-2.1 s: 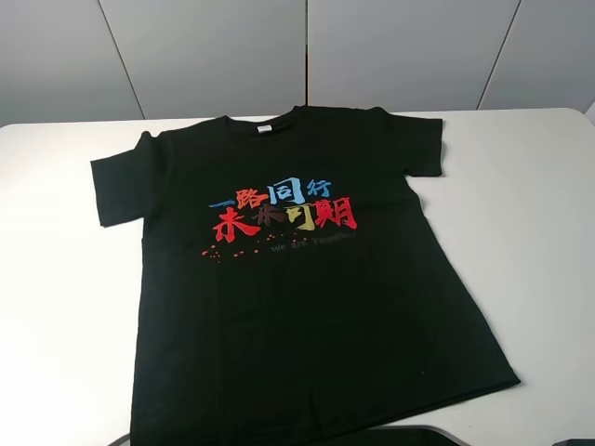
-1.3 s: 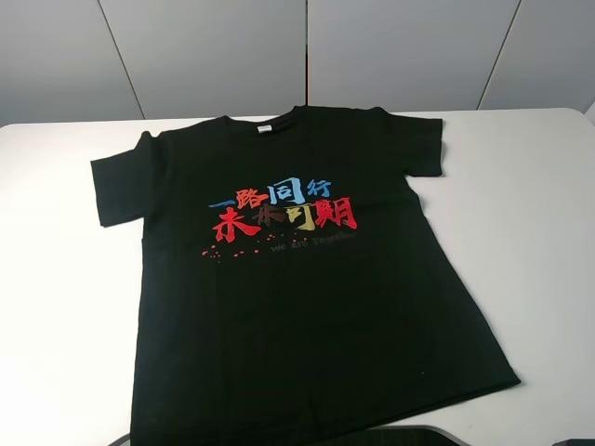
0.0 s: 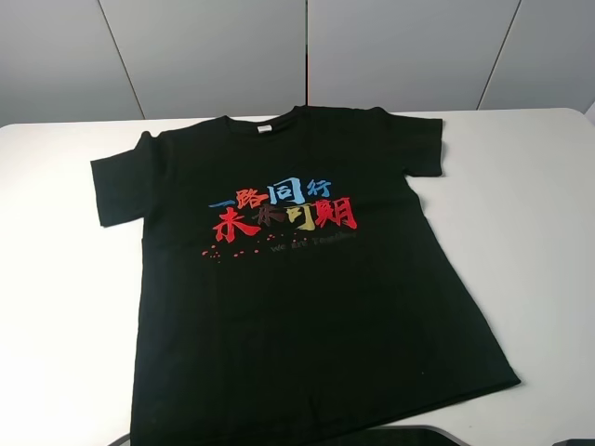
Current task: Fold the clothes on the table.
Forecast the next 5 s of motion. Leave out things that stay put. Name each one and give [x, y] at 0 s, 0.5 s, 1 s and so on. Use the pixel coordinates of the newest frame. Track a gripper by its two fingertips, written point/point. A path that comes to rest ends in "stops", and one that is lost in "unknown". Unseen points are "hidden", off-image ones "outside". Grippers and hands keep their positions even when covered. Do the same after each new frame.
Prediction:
left gripper: outside outside outside outside [104, 183]/[111, 176] [133, 227]/[140, 220] [148, 247]/[154, 239] [158, 266]/[168, 239] [165, 265]/[173, 229] [169, 250]/[173, 236] [170, 245]/[173, 237]
right gripper: outside outside outside [526, 36]/[533, 47] [476, 88]/[484, 99] [456, 102]/[464, 112] [451, 101]/[460, 111] [444, 95]/[452, 106] [443, 103]/[451, 113] [427, 144]/[435, 151] [409, 172]/[417, 178]

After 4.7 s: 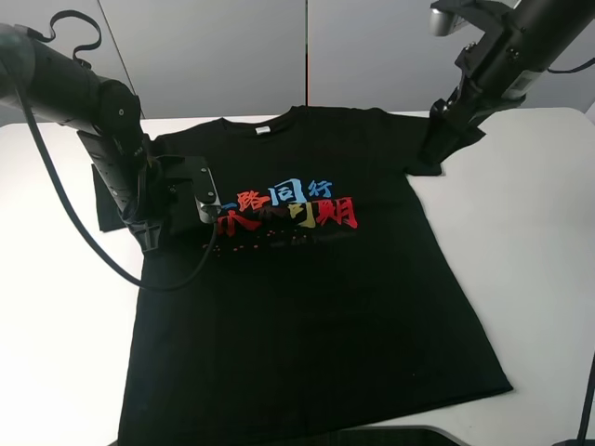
black printed T-shirt: [290, 269] [289, 269] [289, 269] [289, 269] [289, 269] [293, 263] [296, 257] [299, 208] [302, 138] [301, 113] [298, 113]
left gripper: [170, 245]/[173, 238] [170, 245]/[173, 237] [170, 244]/[173, 237] [170, 244]/[173, 237] [170, 244]/[173, 237] [173, 233]/[176, 226] [176, 222]/[179, 215] [170, 154]/[172, 148] [163, 74]/[165, 67] [159, 55]/[162, 49] [154, 65]/[157, 58]
right gripper: [421, 159]/[429, 165] [403, 180]/[410, 186] [385, 203]/[392, 207] [388, 201]/[391, 228] [390, 206]/[392, 216] [394, 192]/[397, 200] [398, 177]/[401, 185] [418, 126]/[421, 133] [443, 63]/[446, 70] [451, 48]/[455, 55] [451, 60]/[455, 67]

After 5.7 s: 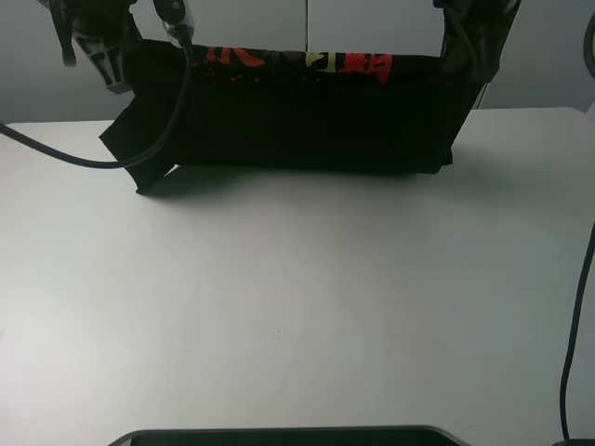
black printed T-shirt: [294, 113] [275, 150] [268, 194] [262, 183] [266, 194] [267, 202] [268, 208] stops
left gripper: [147, 79]/[150, 72] [112, 123]/[115, 116] [93, 179]/[97, 172] [100, 164]/[104, 157] [140, 183]/[144, 176] [137, 183]/[154, 178] [108, 178]/[154, 179] [91, 200]/[142, 197] [91, 224]/[139, 216] [95, 230]/[142, 220] [96, 230]/[142, 220]
right gripper: [451, 77]/[456, 84] [431, 119]/[436, 126] [430, 190]/[435, 199] [423, 168]/[428, 176] [396, 174]/[402, 180] [382, 173]/[403, 172] [389, 157]/[444, 141] [393, 166]/[453, 151] [389, 187]/[445, 178] [384, 199]/[438, 195] [381, 204]/[434, 202]

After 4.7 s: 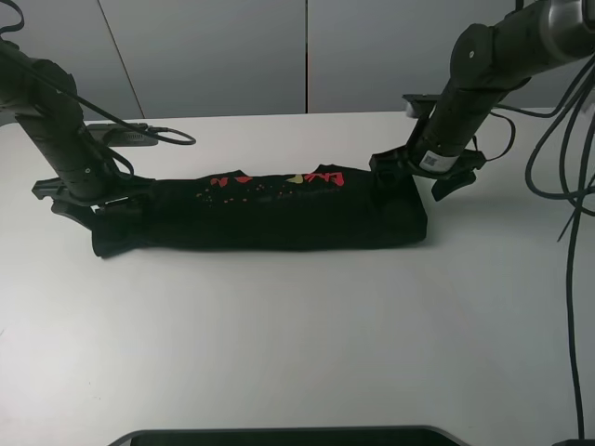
black printed T-shirt: [270, 211] [270, 211] [271, 210] [274, 209] [266, 203] [249, 193] [219, 195] [212, 206] [205, 215] stops
left gripper: [96, 230]/[142, 220] [96, 230]/[142, 220] [96, 229]/[143, 220] [97, 228]/[144, 219] [96, 228]/[144, 220] [96, 229]/[143, 220] [97, 230]/[143, 220] [97, 232]/[144, 222] [100, 230]/[146, 220] [96, 183]/[149, 177] [84, 134]/[138, 130]
right gripper: [383, 203]/[436, 200] [380, 204]/[432, 203] [387, 202]/[419, 202] [392, 194]/[400, 196] [365, 168]/[373, 172] [317, 126]/[326, 133] [231, 145]/[239, 154] [200, 173]/[208, 181] [182, 196]/[190, 204] [180, 192]/[189, 201] [157, 162]/[181, 181]

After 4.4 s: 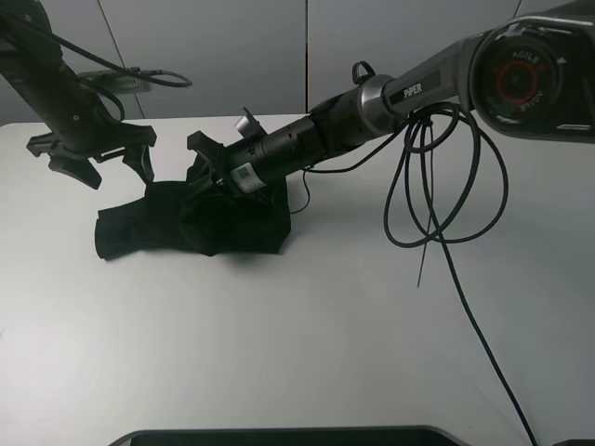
left gripper: [98, 189]/[150, 183] [85, 140]/[140, 136] [82, 106]/[137, 104] [117, 125]/[166, 127] [160, 157]/[206, 168] [127, 174]/[172, 184] [133, 177]/[175, 176] [155, 188]/[193, 196] [141, 197]/[179, 206] [119, 180]/[162, 190] [79, 87]/[136, 102]
right gripper: [182, 195]/[190, 203] [160, 166]/[182, 183] [180, 145]/[214, 164] [321, 150]/[362, 148] [388, 147]/[437, 148] [390, 147]/[440, 148] [387, 144]/[436, 147] [387, 145]/[436, 148] [387, 145]/[436, 148] [388, 144]/[437, 147] outside

